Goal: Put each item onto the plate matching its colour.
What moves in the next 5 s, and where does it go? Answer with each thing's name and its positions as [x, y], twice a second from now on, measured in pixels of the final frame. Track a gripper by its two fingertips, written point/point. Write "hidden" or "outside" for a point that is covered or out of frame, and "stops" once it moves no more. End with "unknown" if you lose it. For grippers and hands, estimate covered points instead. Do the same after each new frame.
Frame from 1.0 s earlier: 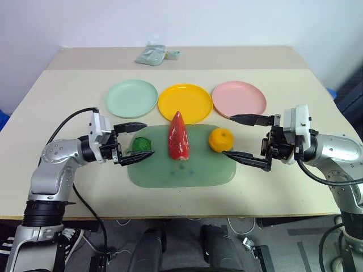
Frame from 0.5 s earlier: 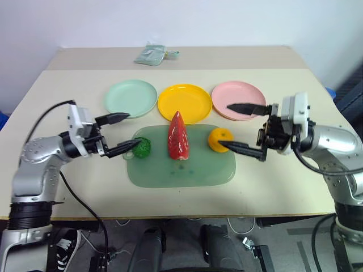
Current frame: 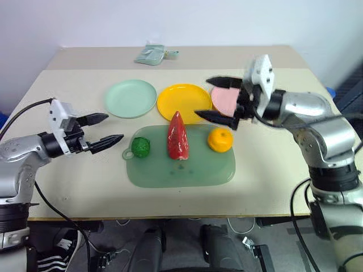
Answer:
green lime: [141, 147] [144, 146] [146, 146] [148, 132] [126, 87] [136, 101] [136, 101] [136, 101] [136, 101] [131, 101] [131, 101]
left gripper: [109, 116]/[124, 135] [122, 123]/[136, 140] [135, 131]/[148, 146] [144, 125]/[158, 138] [122, 83]/[136, 88] [129, 92]/[143, 90] [141, 94]/[156, 110] [137, 119]/[146, 144] [138, 114]/[149, 138] [140, 114]/[151, 138] [140, 113]/[152, 137]
right gripper: [205, 80]/[194, 112] [202, 93]/[194, 124] [200, 105]/[194, 137] [196, 112]/[193, 145] [206, 80]/[191, 105] [209, 84]/[193, 110] [208, 82]/[192, 105] [204, 85]/[185, 103] [187, 99]/[162, 114] [191, 112]/[173, 128] [179, 120]/[159, 136]

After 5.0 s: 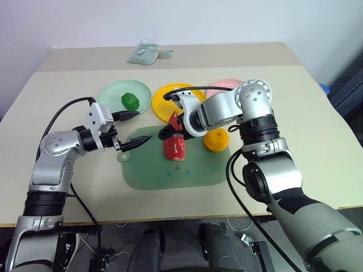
red watermelon slice: [175, 138] [175, 138] [189, 125] [222, 99] [228, 98] stops
orange: [217, 139] [217, 139] [217, 139] [217, 139] [217, 139] [217, 139] [217, 139] [218, 139] [210, 130] [178, 95] [184, 108]
left gripper: [140, 113]/[152, 137] [140, 112]/[152, 135] [141, 108]/[155, 131] [144, 101]/[161, 120] [146, 105]/[162, 123] [147, 120]/[157, 142] [154, 121]/[163, 146] [153, 121]/[163, 146] [150, 116]/[162, 138] [138, 106]/[157, 120] [137, 105]/[155, 121]
right gripper: [179, 120]/[159, 136] [180, 124]/[166, 132] [193, 113]/[184, 121] [223, 85]/[220, 100] [228, 87]/[223, 105] [220, 105]/[208, 128] [228, 117]/[214, 134] [223, 128]/[210, 146] [216, 118]/[201, 133] [182, 88]/[168, 99] [184, 69]/[165, 86]

